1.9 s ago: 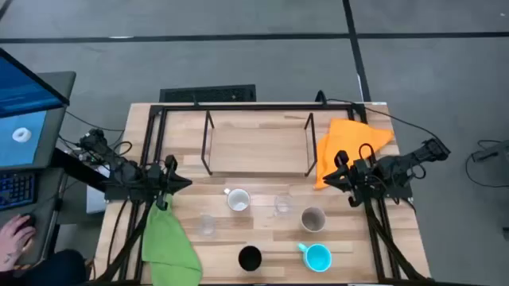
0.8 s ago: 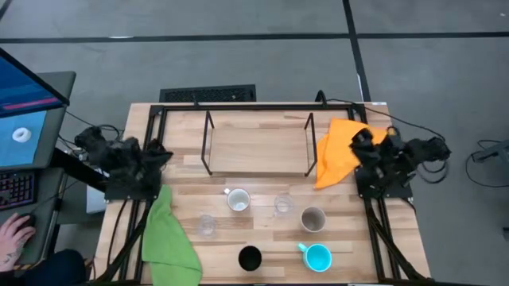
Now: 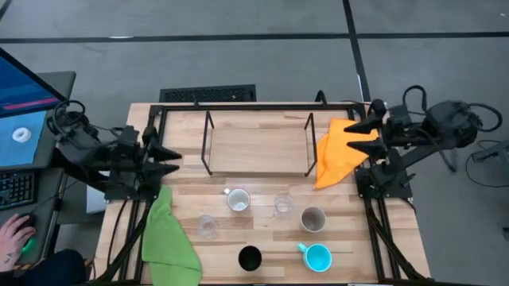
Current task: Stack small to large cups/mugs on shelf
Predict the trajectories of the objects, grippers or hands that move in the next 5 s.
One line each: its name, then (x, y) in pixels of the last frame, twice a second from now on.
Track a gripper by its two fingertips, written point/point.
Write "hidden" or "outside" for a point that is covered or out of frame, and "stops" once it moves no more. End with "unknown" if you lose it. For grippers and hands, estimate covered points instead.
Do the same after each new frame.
gray cup: (313, 219) (313, 219) (313, 219) (313, 219) (313, 219) (314, 218) (309, 181) (254, 153) (239, 153) (235, 154) (232, 152)
robot's left gripper: (183, 158)/(180, 168) (202, 191)/(202, 201) (203, 196)/(203, 205) (201, 194)/(200, 204) (200, 196)/(199, 205) (200, 196)/(199, 205) (198, 201)/(197, 210) (193, 196)/(191, 205) (190, 193)/(187, 202) stops
robot's right gripper: (343, 146)/(341, 132) (340, 174)/(344, 164) (324, 206)/(330, 197) (317, 216)/(324, 206) (318, 214)/(322, 208) (318, 210)/(318, 209) (314, 171)/(314, 171) (258, 145)/(258, 145) (244, 145)/(244, 145) (240, 148)/(242, 146) (235, 148)/(240, 141)

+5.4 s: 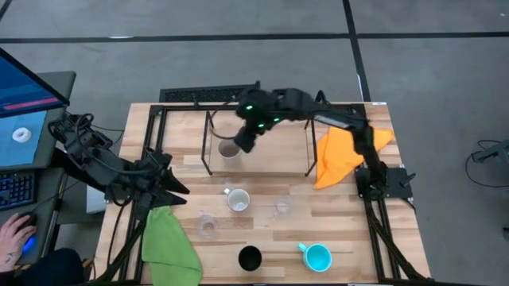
gray cup: (230, 150) (225, 149) (220, 147) (216, 146) (216, 146) (216, 146) (216, 146) (216, 146) (216, 146) (216, 148) (219, 151)
robot's left gripper: (189, 193)/(186, 202) (189, 193)/(186, 202) (188, 192)/(185, 201) (187, 183)/(186, 192) (169, 142)/(170, 143) (178, 146)/(178, 146) (189, 140)/(189, 140) (197, 135)/(197, 135) (205, 135)/(205, 135) (208, 138)/(208, 138) (210, 144)/(210, 144)
robot's right gripper: (240, 139)/(245, 132) (243, 149)/(244, 149) (238, 155)/(238, 155) (240, 155)/(240, 154) (253, 150)/(253, 150) (259, 148)/(259, 147) (259, 156)/(259, 155) (259, 160)/(259, 160) stops

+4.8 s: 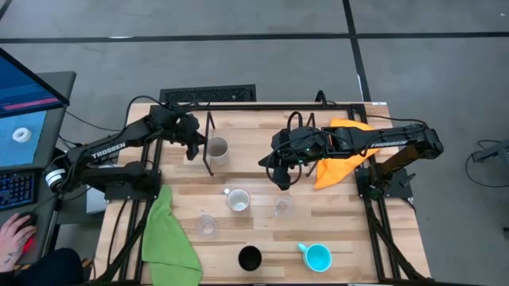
tall black cup: (250, 258) (250, 258) (250, 258) (250, 258) (250, 258) (250, 258) (253, 257) (257, 257) (265, 248) (288, 236) (324, 237)
robot's left gripper: (209, 141)/(209, 141) (206, 142)/(206, 142) (181, 130)/(181, 130) (174, 133)/(174, 133) (174, 132)/(174, 132) (174, 132)/(174, 132) stops
robot's right gripper: (259, 164)/(259, 163) (259, 164)/(259, 164) (272, 182)/(272, 181) (262, 231)/(263, 223) (251, 246)/(252, 235) (252, 249)/(254, 238) (254, 248)/(255, 238) (257, 244)/(257, 243) (264, 233)/(264, 233) (296, 202)/(296, 202) (346, 213)/(346, 212)

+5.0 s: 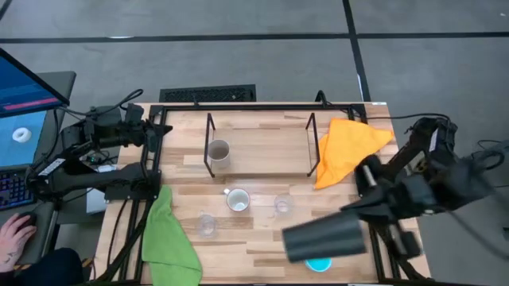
tall black cup: (324, 237) (442, 279) (335, 225) (298, 155) (283, 129) (268, 115) (253, 102) (242, 109) (239, 131) (242, 137) (243, 137)
robot's right gripper: (346, 213)/(346, 212) (447, 267)/(446, 266) (353, 200)/(353, 200) (316, 146)/(316, 146) (304, 133)/(304, 133) (321, 78)/(321, 78) (278, 77)/(278, 77) (251, 100)/(251, 100) (245, 121)/(245, 121) stops

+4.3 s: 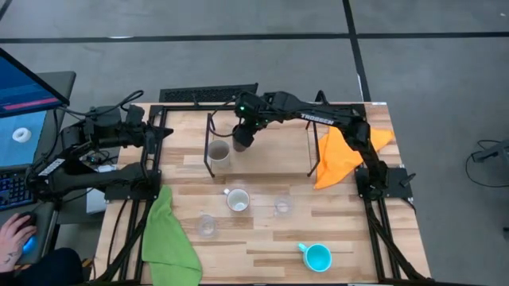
tall black cup: (242, 137) (242, 137) (243, 136) (243, 136) (243, 135) (243, 135) (243, 135) (236, 136) (226, 135) stops
robot's right gripper: (246, 126)/(246, 126) (247, 125)/(248, 124) (247, 125)/(248, 124) (243, 126)/(247, 121) (251, 112)/(252, 108) (264, 129)/(264, 129) (257, 137)/(257, 137) (248, 137)/(248, 137) (237, 136)/(237, 136) (245, 127)/(245, 127) (300, 136)/(300, 135)

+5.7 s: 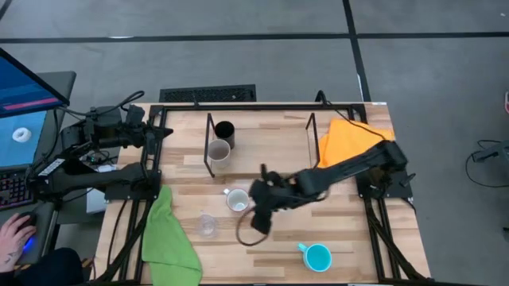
white patterned mug: (238, 199) (239, 199) (239, 199) (247, 194) (257, 192) (275, 199) (293, 205) (299, 202) (256, 158) (257, 150) (257, 142)
robot's right gripper: (250, 209)/(254, 200) (241, 195)/(246, 185) (244, 195)/(247, 190) (243, 192)/(243, 191) (267, 171)/(267, 169) (279, 155)/(280, 154) (313, 202)/(312, 199) (287, 165)/(287, 163) (261, 150)/(262, 149) (256, 152)/(257, 150) (256, 144)/(257, 143)

